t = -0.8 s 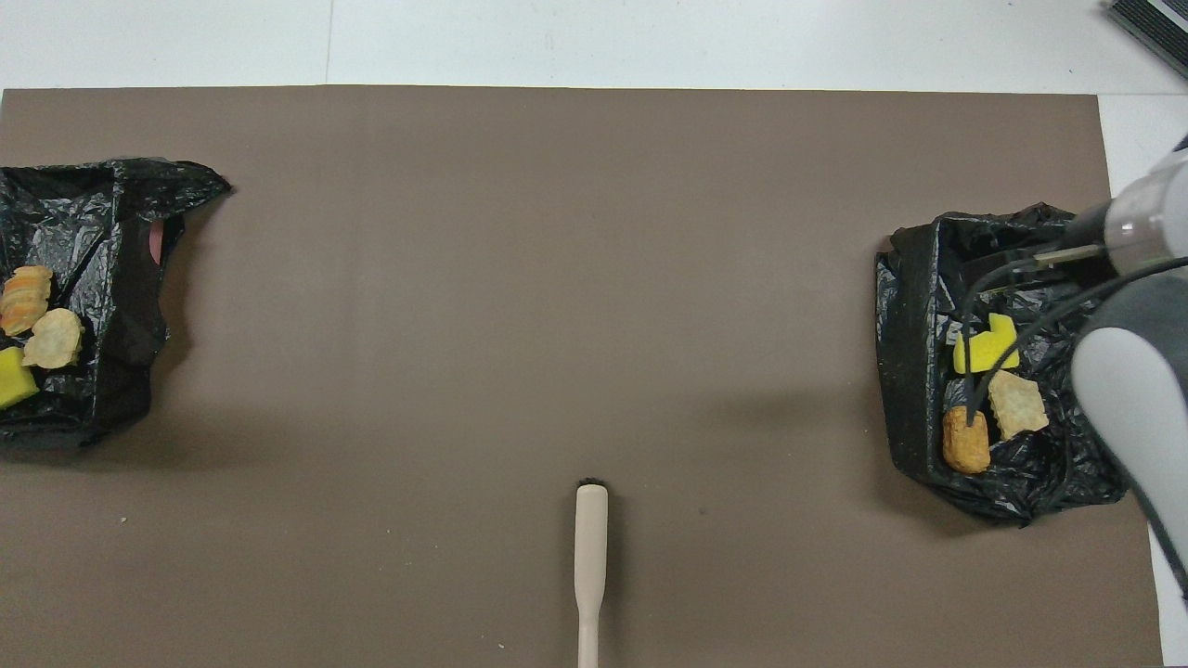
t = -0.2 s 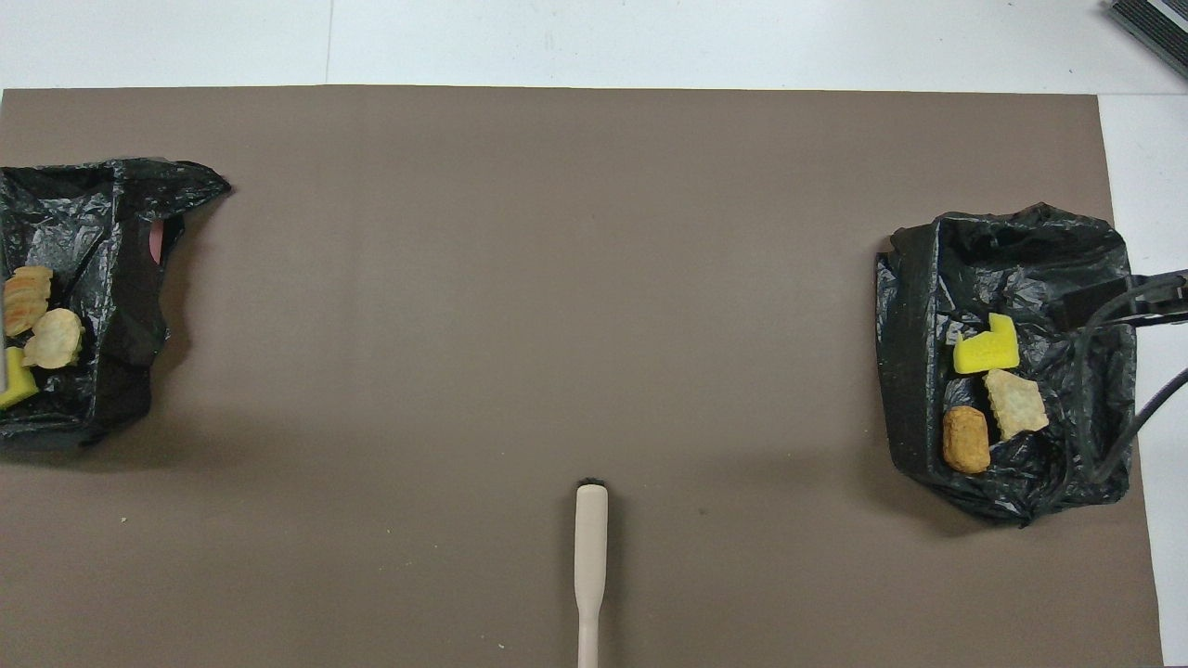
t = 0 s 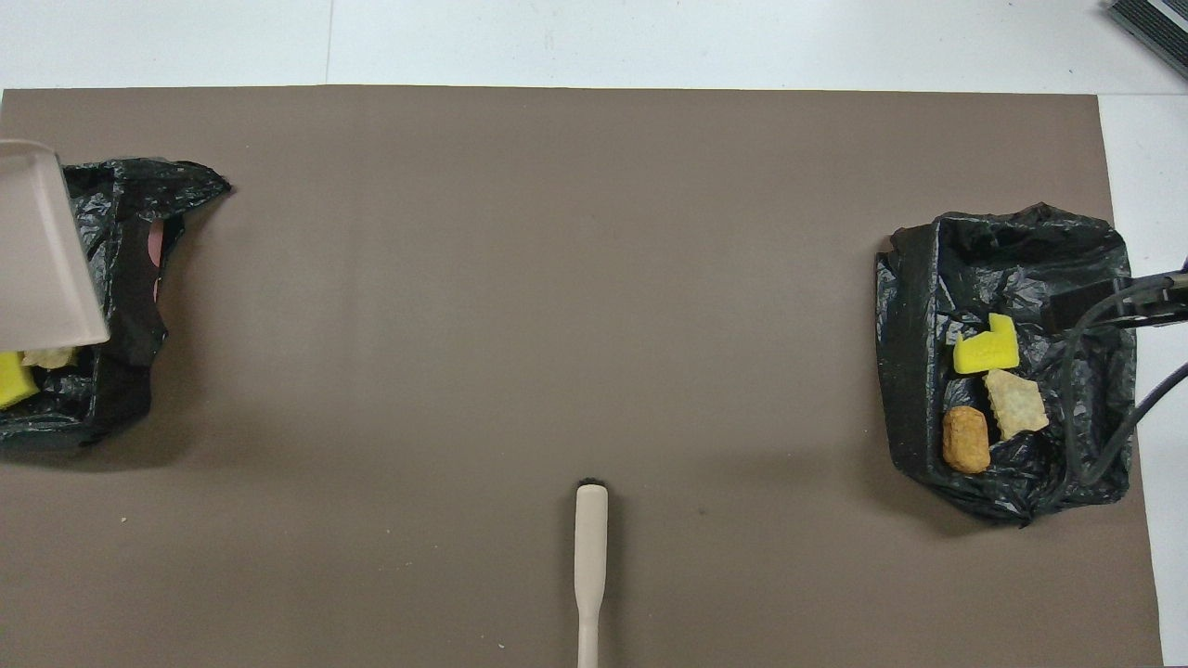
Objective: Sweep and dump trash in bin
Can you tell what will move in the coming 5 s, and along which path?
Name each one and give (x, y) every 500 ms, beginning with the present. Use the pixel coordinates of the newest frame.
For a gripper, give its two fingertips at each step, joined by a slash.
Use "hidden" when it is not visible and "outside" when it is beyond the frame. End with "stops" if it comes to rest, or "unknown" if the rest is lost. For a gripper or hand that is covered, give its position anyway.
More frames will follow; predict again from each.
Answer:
beige dustpan: (15, 252) (151, 201) (356, 186) (487, 236) (555, 264) (573, 270) stops
robot's left gripper: outside outside (312, 290)/(285, 278) (502, 326)/(476, 327) (580, 357)/(555, 357) (592, 365)/(558, 366) (569, 382)/(493, 385) (384, 392)/(294, 386) (202, 362)/(111, 349) (57, 332)/outside outside

